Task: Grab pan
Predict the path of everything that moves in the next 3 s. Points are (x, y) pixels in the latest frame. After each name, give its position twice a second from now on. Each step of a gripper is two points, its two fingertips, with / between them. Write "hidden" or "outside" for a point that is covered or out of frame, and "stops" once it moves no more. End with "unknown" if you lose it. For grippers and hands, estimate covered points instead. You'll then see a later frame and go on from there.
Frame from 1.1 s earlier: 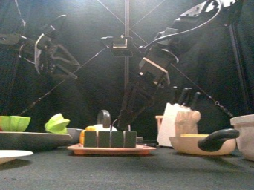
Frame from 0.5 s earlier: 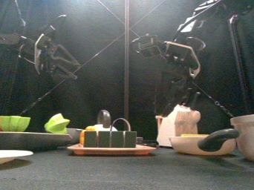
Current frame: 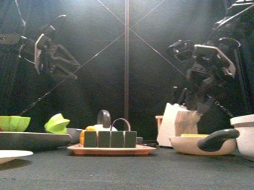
cream pan with dark handle: (204, 143) (204, 143) (204, 143) (204, 143) (204, 143) (207, 144) (210, 145)
yellow sponge: (200, 139) (200, 139) (200, 138) (200, 138) (201, 138) (204, 138) (207, 138)
right gripper: (189, 111)/(200, 115) (212, 131)/(232, 131) (210, 136)/(219, 135) (212, 138)/(223, 137) (216, 140)/(227, 139) (219, 141)/(228, 141) (217, 141)/(225, 140)

